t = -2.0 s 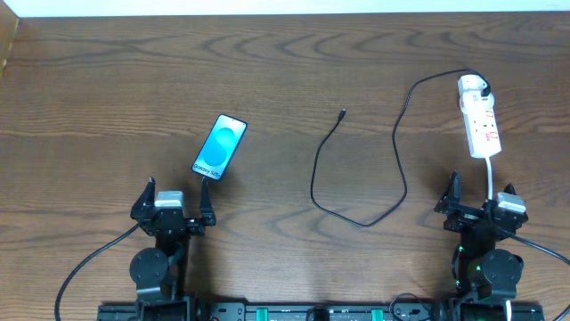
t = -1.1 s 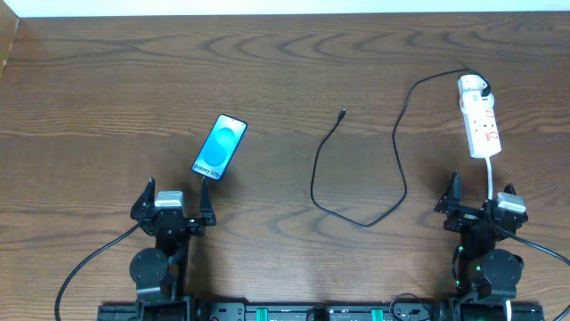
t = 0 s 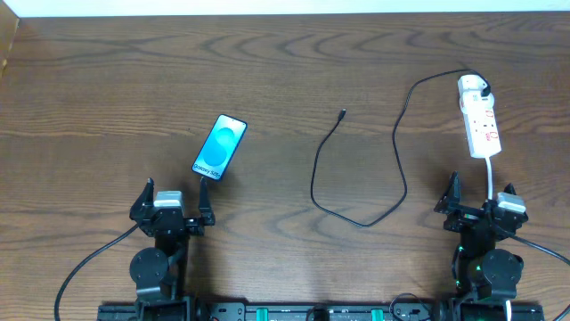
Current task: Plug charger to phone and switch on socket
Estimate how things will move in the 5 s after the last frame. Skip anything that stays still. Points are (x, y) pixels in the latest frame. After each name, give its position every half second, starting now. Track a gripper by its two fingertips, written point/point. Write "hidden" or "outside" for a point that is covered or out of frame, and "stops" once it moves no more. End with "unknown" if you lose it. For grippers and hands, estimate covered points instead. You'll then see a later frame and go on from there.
robot's left gripper: (154, 179)/(202, 180) (154, 179)/(202, 180) (154, 180)/(202, 181) (157, 163)/(205, 167) (171, 145)/(215, 151) (178, 134)/(220, 137) (181, 127)/(222, 128) (175, 106)/(216, 112) (177, 103)/(216, 111) (198, 126)/(232, 136) (200, 129)/(233, 141)

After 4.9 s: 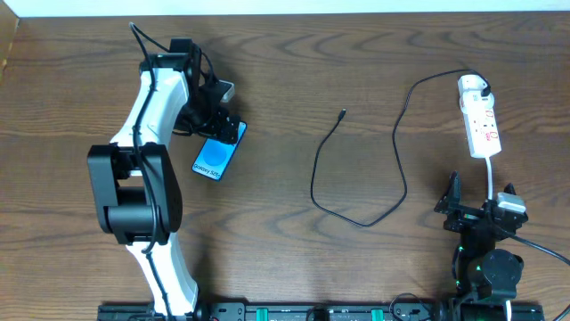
robot's left gripper: (200, 128)/(233, 139) (201, 131)/(234, 142) (203, 139)/(235, 147) (203, 141)/(235, 150) (203, 142)/(236, 152) (203, 142)/(237, 152) (203, 142)/(236, 152) (204, 141)/(233, 150) (204, 140)/(233, 149) (207, 137)/(232, 145) (206, 137)/(233, 143)

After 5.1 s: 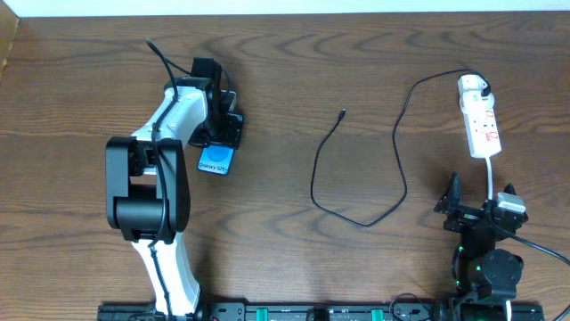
blue-screen smartphone: (220, 143) (225, 149) (239, 153) (236, 156) (231, 156) (227, 156) (224, 156) (224, 156) (223, 157) stops
robot's left gripper: (207, 138)/(234, 143) (211, 148)/(239, 144) (228, 152)/(253, 142) (222, 153)/(248, 144) (216, 154)/(243, 147) (208, 155)/(238, 149) (204, 155)/(239, 148) (205, 153)/(238, 148) (208, 152)/(235, 149) (207, 158)/(234, 154) (210, 157)/(237, 152)

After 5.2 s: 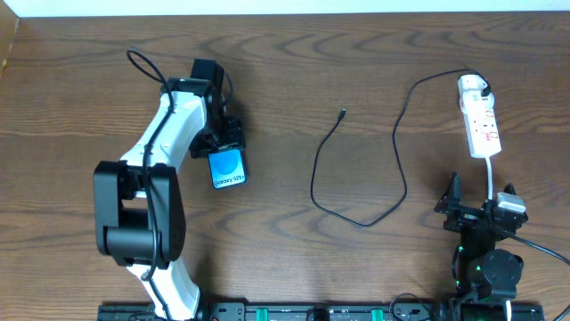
blue-screen smartphone: (224, 158) (244, 158) (267, 158) (277, 154) (278, 153) (278, 153) (277, 152) (276, 152) (281, 149) (289, 141) (292, 135)
robot's left gripper: (209, 151)/(237, 146) (231, 151)/(257, 142) (260, 154)/(281, 139) (270, 154)/(288, 134) (270, 155)/(287, 133) (271, 156)/(287, 133) (271, 156)/(287, 133) (269, 156)/(286, 133) (275, 156)/(289, 129) (283, 151)/(292, 121) (286, 149)/(293, 117)

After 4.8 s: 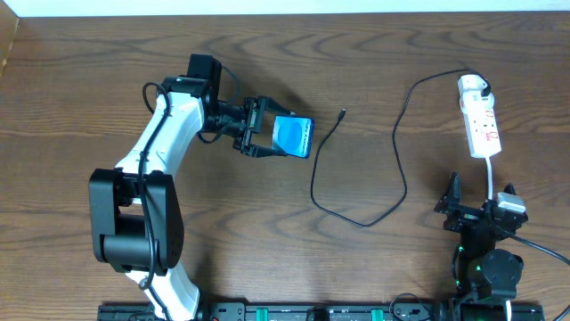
blue-screen smartphone: (292, 136) (292, 135) (292, 134) (289, 136) (280, 139) (271, 142) (268, 143) (270, 144) (273, 146) (275, 148) (277, 150)
robot's left gripper: (285, 149)/(293, 118) (286, 149)/(292, 117) (286, 149)/(292, 117) (283, 151)/(289, 119) (270, 153)/(277, 124) (263, 154)/(270, 125) (260, 154)/(268, 125) (261, 154)/(268, 125) (268, 157)/(277, 129) (268, 157)/(277, 129) (269, 151)/(276, 131)
robot's right gripper: (456, 173)/(507, 185) (456, 173)/(507, 185) (455, 172)/(506, 183) (427, 176)/(474, 176) (398, 145)/(436, 136) (373, 120)/(393, 113) (316, 123)/(332, 125) (292, 132)/(306, 135) (284, 143)/(294, 145) (283, 146)/(290, 147) (286, 151)/(286, 151)

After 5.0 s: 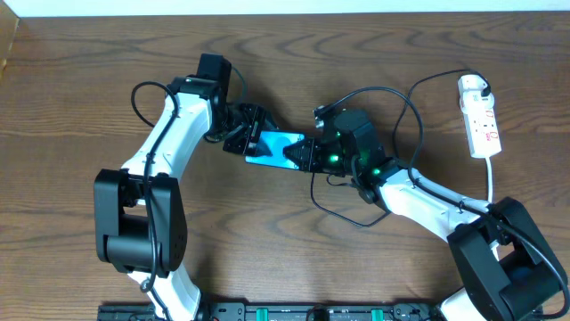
blue-screen smartphone: (277, 150) (294, 131) (311, 104) (326, 73) (327, 71) (324, 71) (317, 72) (313, 76) (310, 79) stops
robot's left gripper: (269, 151)/(276, 131) (271, 145)/(277, 126) (275, 117)/(282, 98) (280, 89)/(287, 71) (281, 80)/(288, 62) (283, 72)/(291, 50) (293, 76)/(302, 54) (303, 76)/(311, 59) (304, 74)/(311, 60) (304, 72)/(310, 61) (305, 69)/(307, 63)
robot's right gripper: (286, 151)/(286, 151) (292, 143)/(292, 143) (321, 102)/(321, 102) (339, 77)/(339, 77) (339, 77)/(339, 77) (330, 75)/(330, 75) (324, 78)/(324, 78) (321, 80)/(321, 80) (317, 82)/(317, 82) stops

